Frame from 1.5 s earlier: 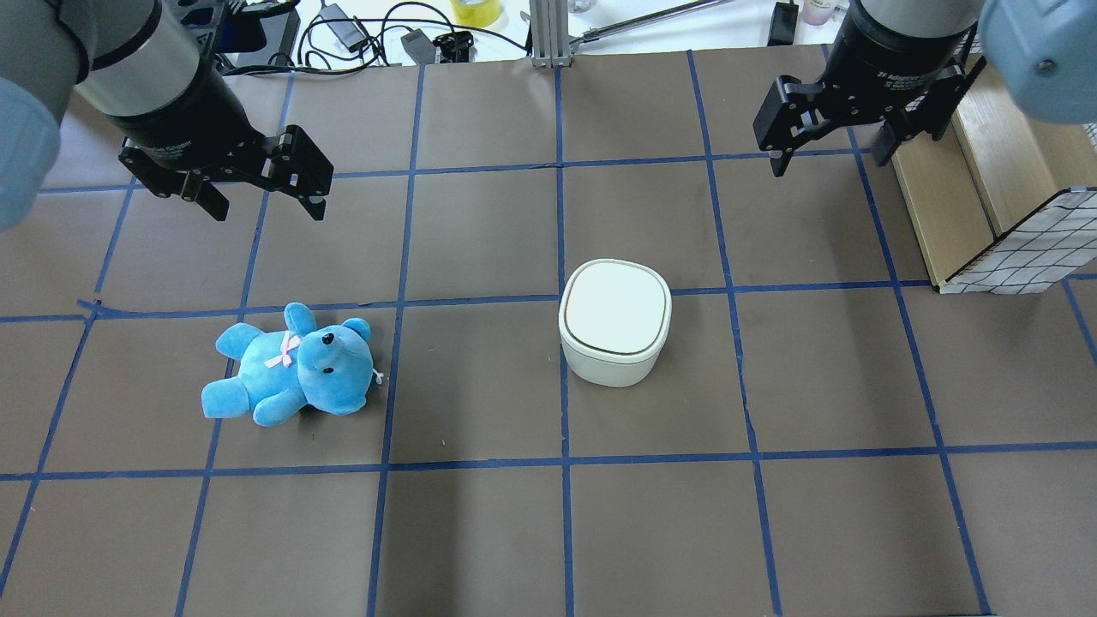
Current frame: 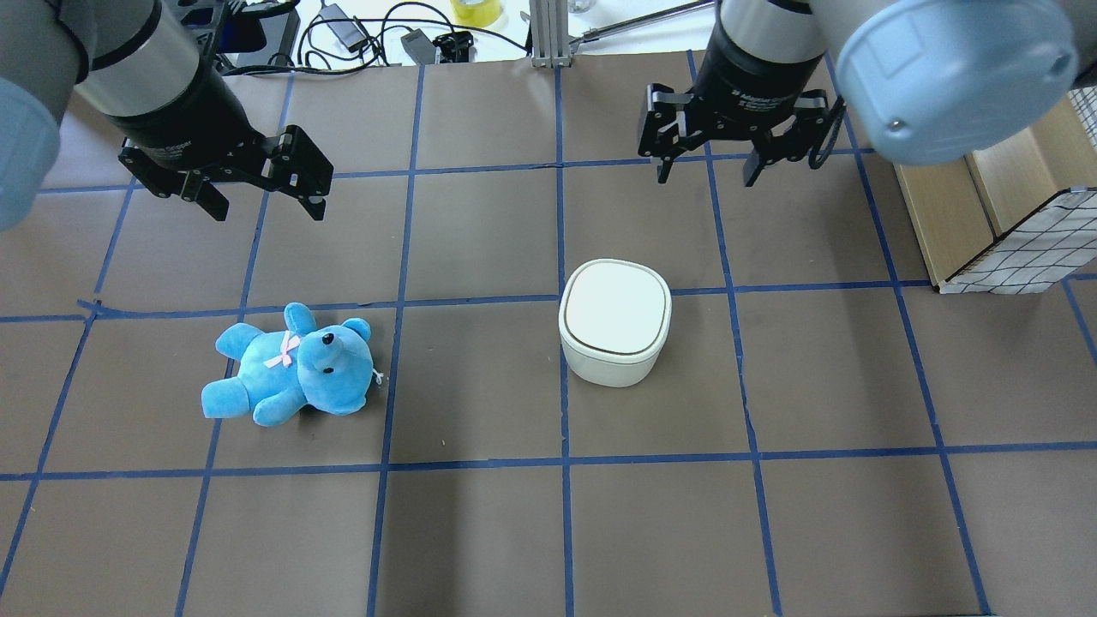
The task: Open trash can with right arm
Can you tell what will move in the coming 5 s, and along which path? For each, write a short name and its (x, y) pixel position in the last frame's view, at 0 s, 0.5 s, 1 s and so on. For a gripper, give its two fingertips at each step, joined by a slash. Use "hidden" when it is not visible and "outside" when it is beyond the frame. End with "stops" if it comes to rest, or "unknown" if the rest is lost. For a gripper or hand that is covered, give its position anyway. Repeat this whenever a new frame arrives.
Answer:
robot's right gripper: (643, 193)/(704, 195) (652, 216)/(652, 216) (643, 262)/(644, 262) (633, 286)/(633, 286) (634, 309)/(635, 309) (637, 326)/(638, 326) (639, 310)/(639, 310) (652, 247)/(653, 247) (672, 182)/(748, 172) (738, 152)/(825, 132) (752, 161)/(840, 139)

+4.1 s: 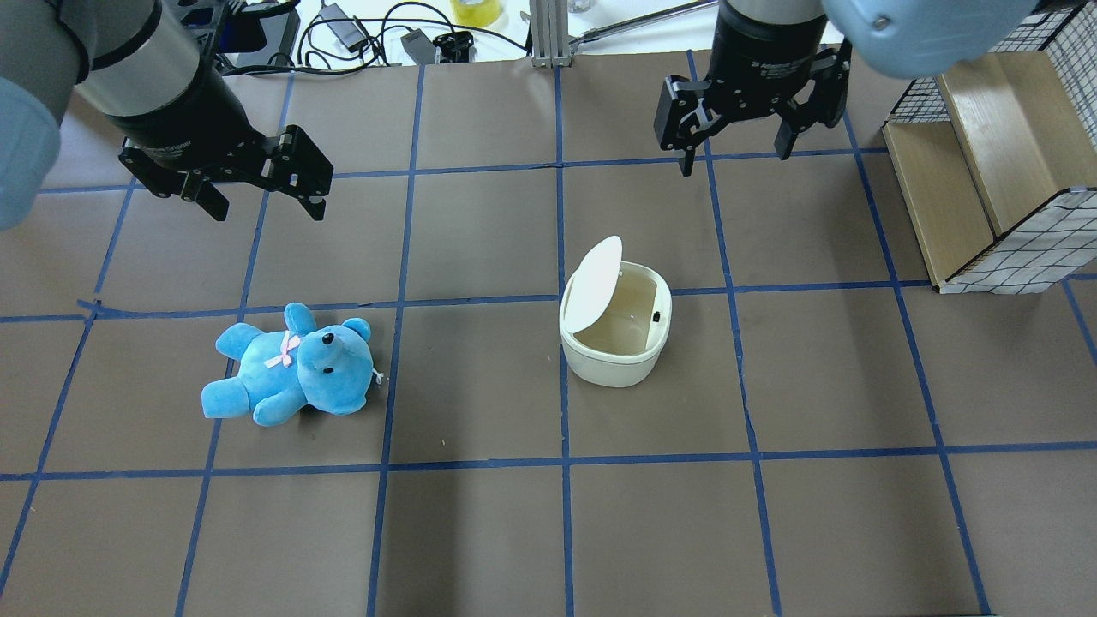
robot's right gripper: (689, 171)/(773, 157) (744, 151)/(830, 129) (752, 167)/(839, 146) (755, 195)/(843, 175) (795, 193)/(883, 177) (804, 191)/(896, 177) (792, 199)/(884, 186) (782, 200)/(876, 190) stops

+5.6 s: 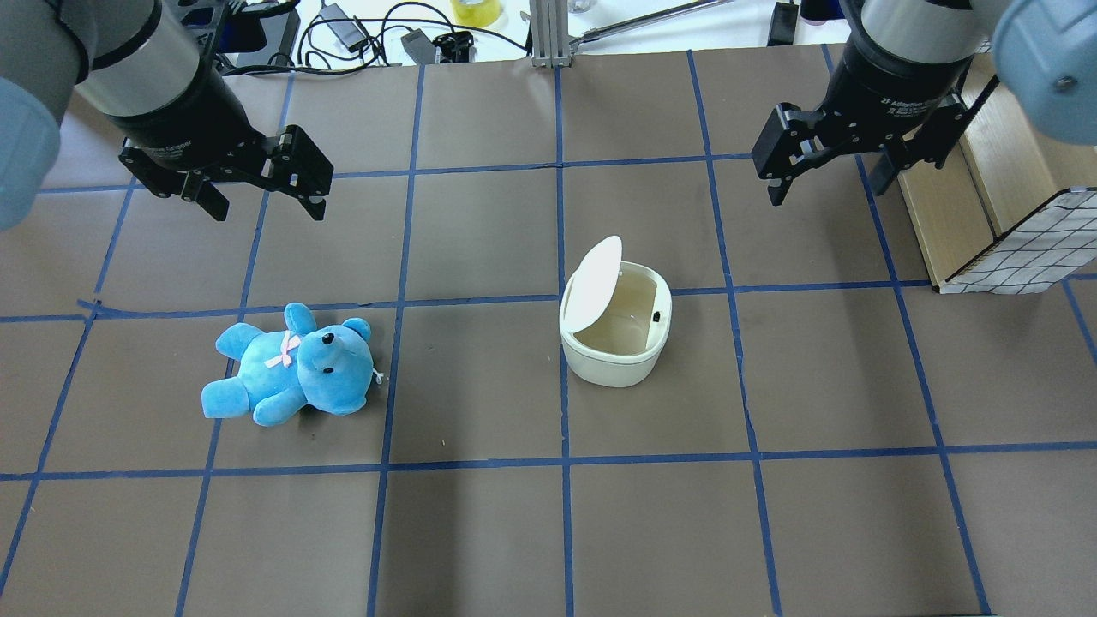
robot's right gripper: (777, 198)/(871, 189) (771, 195)/(865, 187) (721, 190)/(814, 184) (712, 195)/(790, 191) (705, 195)/(790, 189) (701, 191)/(795, 185) (702, 190)/(796, 183) (736, 185)/(829, 171) (758, 180)/(850, 166) stops

